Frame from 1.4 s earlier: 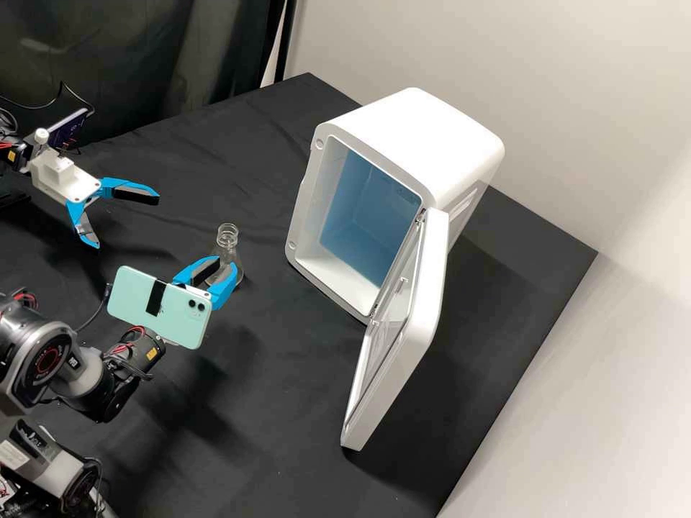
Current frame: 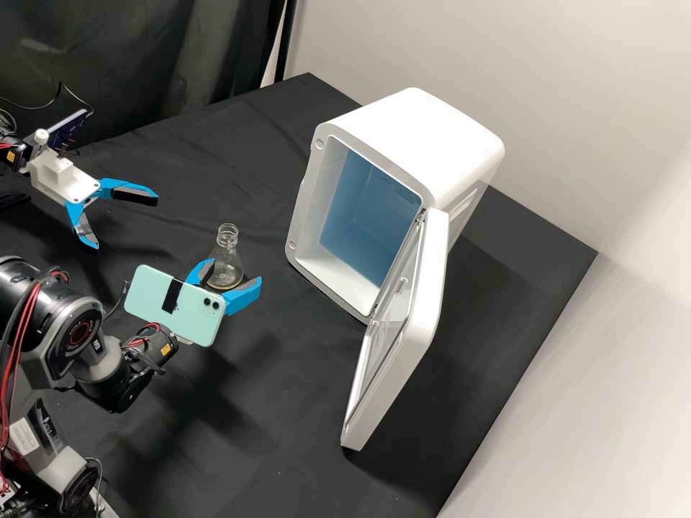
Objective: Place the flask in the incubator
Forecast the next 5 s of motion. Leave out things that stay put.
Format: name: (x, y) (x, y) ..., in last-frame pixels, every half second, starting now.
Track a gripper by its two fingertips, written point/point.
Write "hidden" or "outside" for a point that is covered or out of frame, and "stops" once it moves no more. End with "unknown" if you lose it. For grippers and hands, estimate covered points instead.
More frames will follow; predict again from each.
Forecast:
right gripper: (214, 259)/(260, 278) (215, 252)/(277, 283) (202, 243)/(278, 279) (194, 234)/(272, 268) (191, 234)/(269, 267) (198, 236)/(263, 262) (207, 238)/(256, 257) (214, 239)/(250, 254) (220, 241)/(245, 252) (226, 243)/(239, 250) (251, 232)/(265, 241)

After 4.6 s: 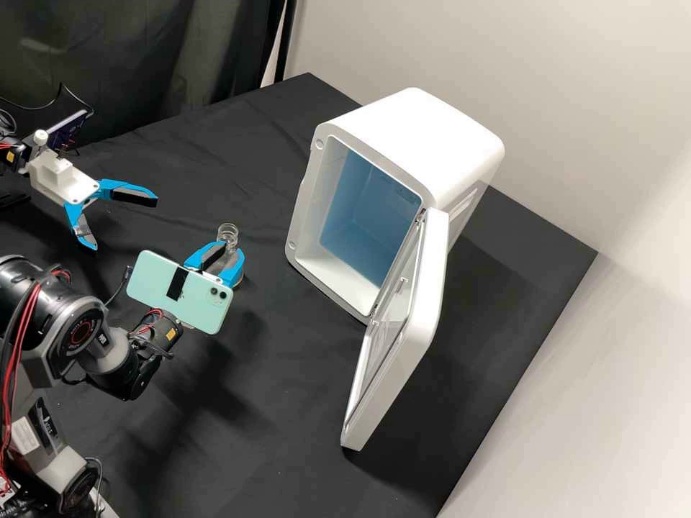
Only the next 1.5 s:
right gripper: (227, 243)/(239, 249) (253, 231)/(267, 240) (253, 229)/(272, 241) (240, 231)/(265, 245)

